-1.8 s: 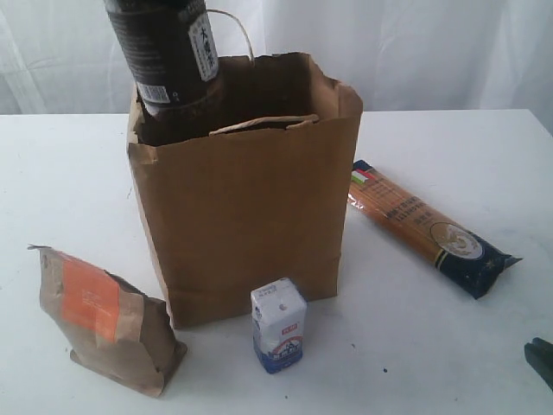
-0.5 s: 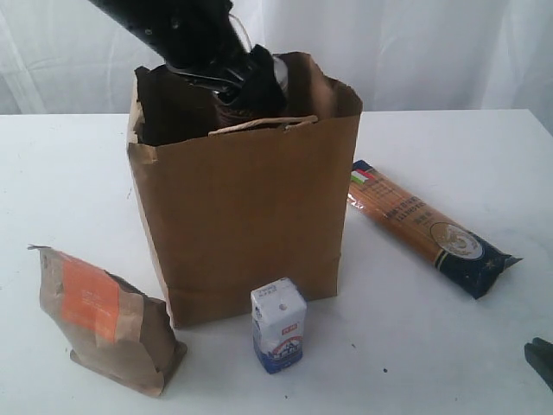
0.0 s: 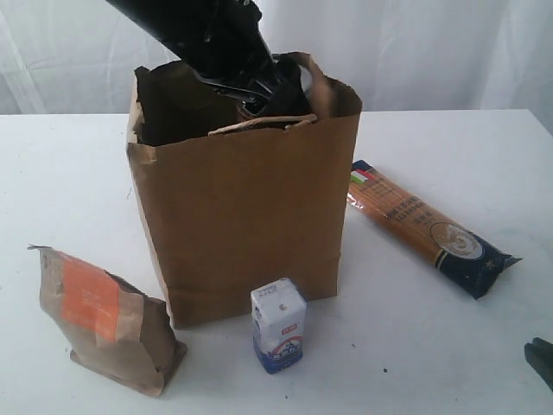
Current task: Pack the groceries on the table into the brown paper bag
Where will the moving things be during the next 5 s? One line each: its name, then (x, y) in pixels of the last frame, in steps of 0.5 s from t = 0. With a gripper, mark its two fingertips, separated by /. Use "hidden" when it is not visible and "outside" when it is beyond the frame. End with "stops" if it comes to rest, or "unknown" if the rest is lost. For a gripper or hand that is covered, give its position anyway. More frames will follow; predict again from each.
dark jar: (269, 135) (263, 140) (247, 132) (226, 128) (207, 128) (207, 128) hidden hidden hidden hidden hidden
robot's left gripper: (259, 84)/(312, 111) (253, 88)/(306, 117) (237, 95)/(289, 126) (213, 69)/(268, 103) (199, 62)/(265, 98) outside/(244, 27) outside outside outside (6, 152)/(34, 257) (48, 236)/(42, 356)

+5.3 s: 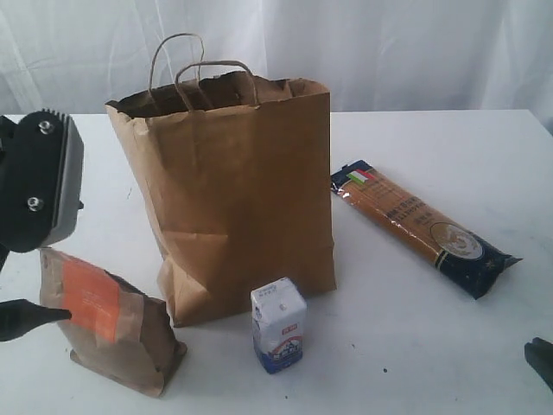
brown pouch with orange label: (109, 322) (109, 320) (109, 318) (106, 268) (100, 145) (93, 22) (165, 57) (224, 98) (228, 154) (226, 168) (223, 171)
robot's left gripper: (71, 206)/(74, 314) (110, 211)/(116, 305) (108, 279)/(108, 285) (78, 240)/(79, 246) outside outside outside/(163, 1) (210, 66)/(212, 72) (216, 139)/(218, 145) (222, 122)/(239, 176) (227, 89)/(251, 149)

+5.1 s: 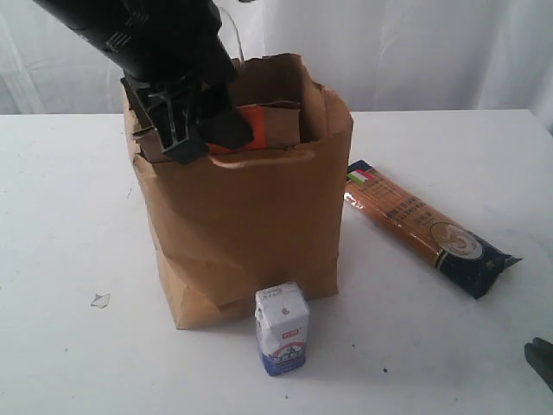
robot's left gripper: (229, 77)/(254, 137) (223, 71)/(250, 132) (185, 6)/(219, 71) (91, 28)/(93, 32) (29, 53)/(30, 58) (95, 140)/(98, 143) (95, 134)/(98, 138) (92, 174)/(95, 178) (42, 288)/(44, 291) (18, 342)/(21, 345) (11, 356)/(13, 359)

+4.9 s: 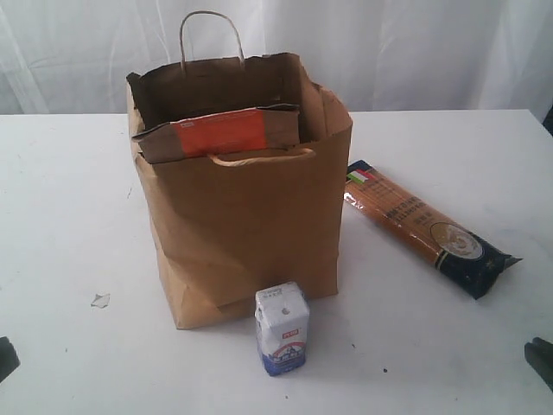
robot's left gripper: (10, 350)/(13, 353) (17, 378)/(20, 381) (19, 382)/(21, 385) (7, 366)/(10, 369) outside stops
robot's right gripper: (529, 351)/(529, 351) (529, 351)/(529, 351) (529, 351)/(529, 351) (529, 351)/(529, 351) (529, 351)/(529, 351) (529, 351)/(529, 351) outside outside (353, 305)/(425, 277) (273, 347)/(340, 300) (251, 331)/(316, 291)

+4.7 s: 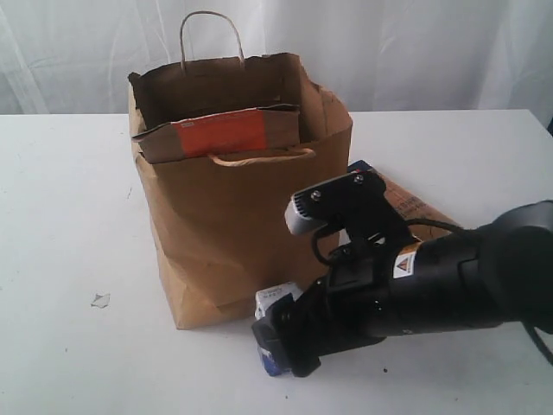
brown pouch with orange label: (223, 171) (223, 171) (223, 171) (223, 171) (223, 172) (224, 173) (224, 175) (225, 176) (224, 182) (219, 183) (220, 185)
small white and blue milk carton: (282, 329) (280, 329) (279, 329) (278, 321) (280, 289) (287, 209) (293, 130) (290, 66) (275, 81) (248, 91) (243, 94)
robot's right gripper: (262, 336)/(328, 292) (249, 334)/(313, 295) (241, 345)/(297, 307) (251, 338)/(288, 313) (251, 295)/(294, 266) (335, 121)/(388, 80) outside (256, 48)/(305, 21) (238, 72)/(281, 50) (211, 83)/(251, 64) (206, 97)/(244, 79)

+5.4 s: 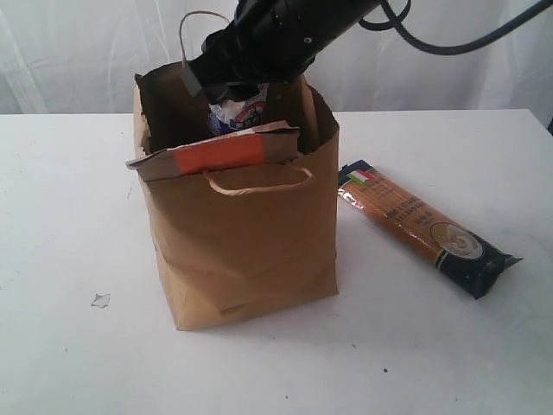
brown pouch with orange label: (221, 187) (223, 181) (224, 187) (226, 182) (228, 173) (225, 184) (225, 183) (225, 176) stops
small white and blue milk carton: (239, 97) (220, 90) (211, 101) (216, 118) (268, 123) hidden hidden hidden hidden hidden hidden
robot's right gripper: (205, 96)/(244, 76) (191, 71)/(233, 50) (177, 93)/(218, 73) (192, 107)/(228, 83) (255, 112)/(288, 88) (247, 133)/(296, 100) (238, 126)/(289, 93) (243, 82)/(301, 48) (461, 34)/outside outside (498, 254)/outside

